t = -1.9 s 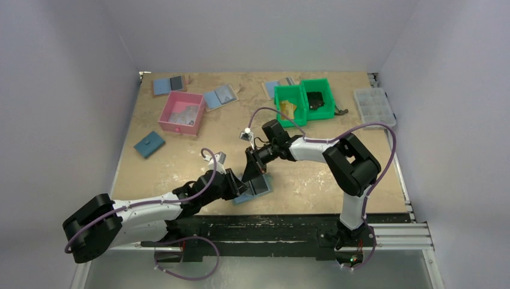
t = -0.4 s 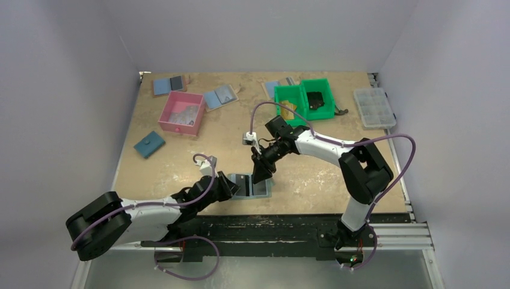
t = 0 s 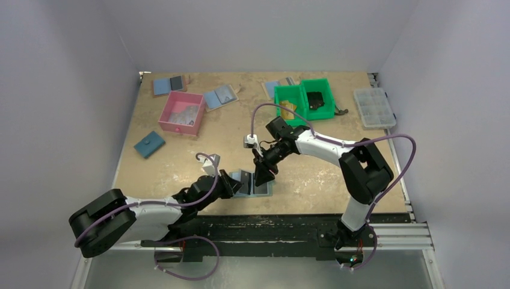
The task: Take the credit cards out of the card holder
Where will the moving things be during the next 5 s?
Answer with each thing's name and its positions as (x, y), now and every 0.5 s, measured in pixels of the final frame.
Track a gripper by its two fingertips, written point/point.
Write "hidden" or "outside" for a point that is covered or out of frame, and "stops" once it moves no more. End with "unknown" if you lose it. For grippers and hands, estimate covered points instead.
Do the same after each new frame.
light blue card holder: (251, 184) (252, 182) (253, 177) (251, 173) (248, 167) (247, 164) (249, 164) (252, 164) (257, 163) stops
black credit card: (245, 183) (248, 182) (250, 177) (250, 173) (248, 167) (248, 165) (249, 165) (250, 164) stops
robot's left gripper: (242, 183)/(243, 183) (244, 182)/(244, 182) (246, 177)/(247, 177) (247, 175)/(248, 175) (245, 168)/(245, 168) (245, 168)/(245, 168) (245, 168)/(246, 168) (246, 166)/(249, 167) (242, 167)/(251, 167) (244, 169)/(245, 169) (243, 169)/(244, 169)
robot's right gripper: (256, 184)/(255, 179) (260, 182)/(259, 174) (260, 179)/(258, 171) (257, 173)/(256, 169) (256, 173)/(256, 169) (255, 172)/(254, 168) (255, 170)/(254, 169) (256, 168)/(256, 168) stops

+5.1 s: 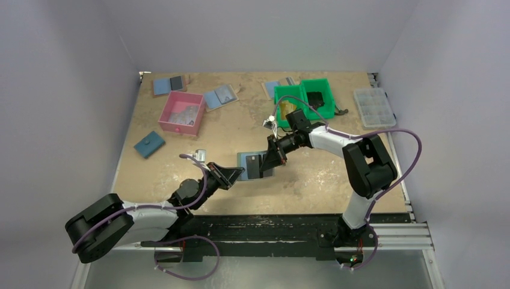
light blue card holder: (256, 165) (257, 167) (259, 168) (261, 168) (260, 168) (255, 167) (251, 168) (247, 168) stops
black credit card: (253, 167) (256, 169) (259, 170) (259, 170) (259, 170) (265, 163) (278, 149) (291, 134) (305, 112) (318, 92) (316, 100)
robot's left gripper: (243, 167)/(243, 167) (237, 169)/(243, 170) (234, 177)/(245, 180) (249, 178)/(253, 180) (248, 178)/(249, 178) (245, 177)/(246, 177) (242, 177)/(243, 177) (235, 178)/(237, 177) (216, 178)/(232, 173) (213, 173)/(229, 168) (211, 175)/(228, 171)
robot's right gripper: (260, 169)/(260, 169) (262, 168)/(262, 168) (265, 171)/(265, 171) (266, 172)/(266, 172) (265, 172)/(265, 171) (266, 169)/(266, 169) (271, 164)/(271, 164) (289, 143)/(289, 143) (318, 107)/(319, 107) (321, 99)/(321, 99) (320, 100)/(327, 98)

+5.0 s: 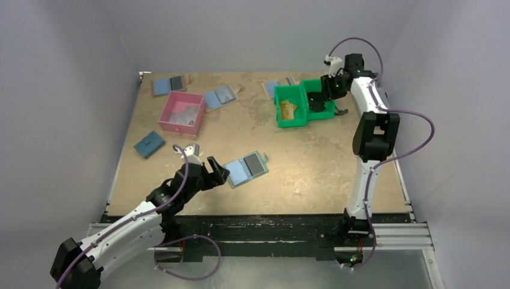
light blue card holder: (245, 169) (245, 169) (245, 169) (245, 169) (245, 169) (245, 169) (245, 169) (245, 169) (250, 155) (259, 125) (261, 111)
robot's left gripper: (211, 175)/(228, 171) (210, 167)/(230, 163) (227, 164)/(248, 168) (223, 158)/(246, 163) (194, 132)/(222, 137) (177, 139)/(203, 140) (171, 136)/(198, 136) (167, 136)/(194, 135) stops
robot's right gripper: (321, 100)/(329, 98) (325, 96)/(335, 91) (306, 143)/(313, 126) (286, 168)/(288, 148) (271, 166)/(275, 146) (271, 164)/(274, 144) (264, 160)/(270, 143) (264, 158)/(271, 143) (263, 147)/(263, 147) (261, 94)/(265, 90) (271, 90)/(287, 76)

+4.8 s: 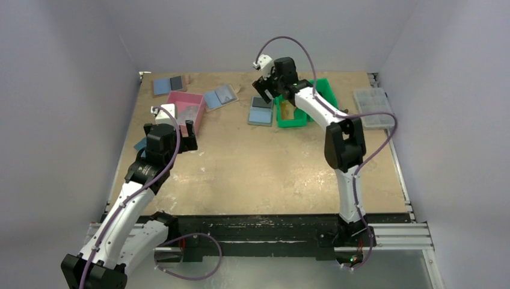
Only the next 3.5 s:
robot's left gripper: (165, 136)/(192, 134) (166, 136)/(192, 134) (186, 132)/(209, 126) (188, 132)/(209, 125) (188, 130)/(209, 124) (190, 129)/(211, 123) (194, 126)/(215, 121) (196, 126)/(217, 122)
robot's right gripper: (263, 94)/(277, 81) (298, 95)/(314, 84) (307, 109)/(328, 96) (315, 107)/(338, 97) (319, 111)/(343, 99) (321, 113)/(343, 102) stops

